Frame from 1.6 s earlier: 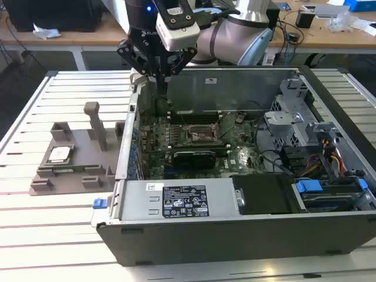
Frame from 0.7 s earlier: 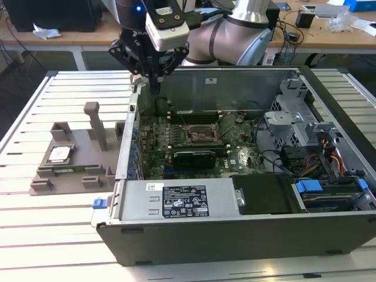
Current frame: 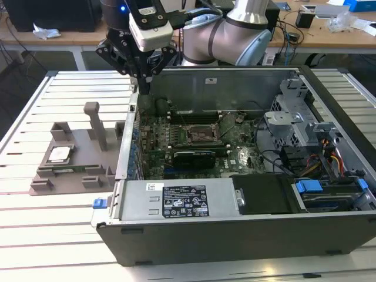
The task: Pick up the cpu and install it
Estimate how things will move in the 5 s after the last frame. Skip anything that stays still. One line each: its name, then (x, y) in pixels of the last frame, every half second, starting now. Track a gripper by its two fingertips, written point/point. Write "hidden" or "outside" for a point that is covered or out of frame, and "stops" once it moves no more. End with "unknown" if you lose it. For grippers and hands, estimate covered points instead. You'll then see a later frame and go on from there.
gripper: (146, 93)/(146, 93) (137, 93)/(136, 93) (129, 93)/(129, 93) (119, 93)/(119, 93) (112, 93)/(111, 93) (104, 93)/(104, 93) (97, 93)/(97, 93) (91, 93)/(91, 93) (84, 93)/(84, 93) (77, 93)/(77, 93) (73, 94)/(73, 94)

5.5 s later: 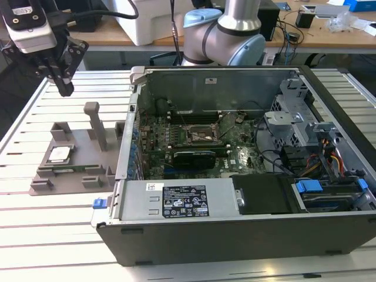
gripper: (69, 94)/(68, 94) (65, 94)/(64, 94) (58, 94)/(58, 94) (53, 94)/(53, 94) (47, 94)/(46, 94) (40, 94)/(40, 94) (32, 94)/(32, 94) (22, 94)/(22, 94) (15, 94)/(15, 94) (10, 94)/(10, 94) (7, 94)/(7, 94)

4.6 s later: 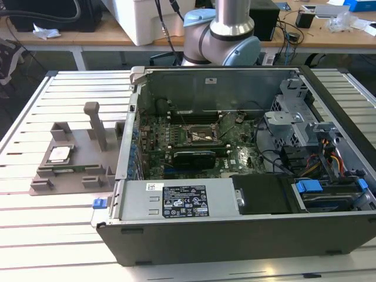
gripper: (9, 94)/(9, 94) (7, 94)/(7, 94) (7, 94)/(6, 94) (13, 94)/(1, 94) (21, 93)/outside (21, 95)/outside (23, 99)/outside (25, 103)/outside (27, 106)/outside (30, 110)/outside (32, 114)/(2, 115)

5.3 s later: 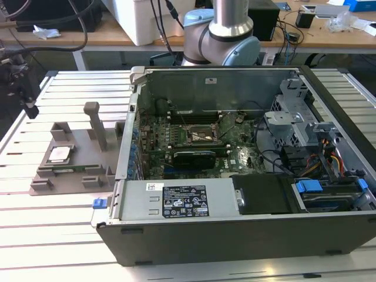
gripper: (33, 116)/(3, 117) (35, 119)/(5, 120) (36, 122)/(7, 122) (38, 125)/(9, 126) (40, 128)/(11, 129) (42, 131)/(13, 132) (44, 135)/(16, 136) (47, 138)/(19, 139) (52, 139)/(25, 140) (57, 139)/(31, 140) (60, 140)/(34, 142)

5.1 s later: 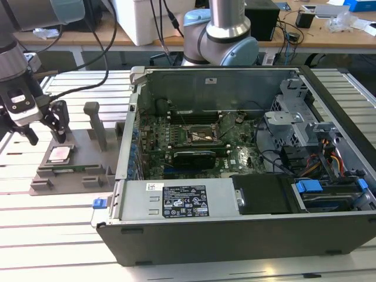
square silver CPU chip: (59, 153) (59, 153) (59, 153) (59, 153) (59, 153) (59, 153) (59, 153) (59, 153) (59, 153) (57, 149) (53, 143)
gripper: (60, 141)/(35, 142) (63, 143)/(37, 145) (65, 147)/(40, 149) (68, 150)/(44, 152) (70, 153)/(46, 155) (70, 154)/(47, 156) (70, 154)/(47, 156) (68, 154)/(49, 156) (68, 154)/(49, 156) (66, 150)/(46, 151) (62, 142)/(42, 144)

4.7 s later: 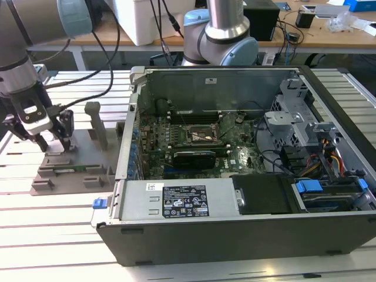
square silver CPU chip: (55, 146) (52, 141) (49, 136) (46, 131) (44, 127) (41, 122) (38, 116) (34, 111) (31, 106) (28, 100) (25, 95)
gripper: (64, 146)/(45, 148) (61, 141)/(41, 142) (59, 136)/(39, 138) (57, 132)/(36, 133) (54, 127)/(33, 129) (52, 123)/(30, 124) (50, 118)/(27, 119) (47, 112)/(24, 114) (44, 107)/(21, 108) (42, 102)/(18, 103) (38, 94)/(13, 96)

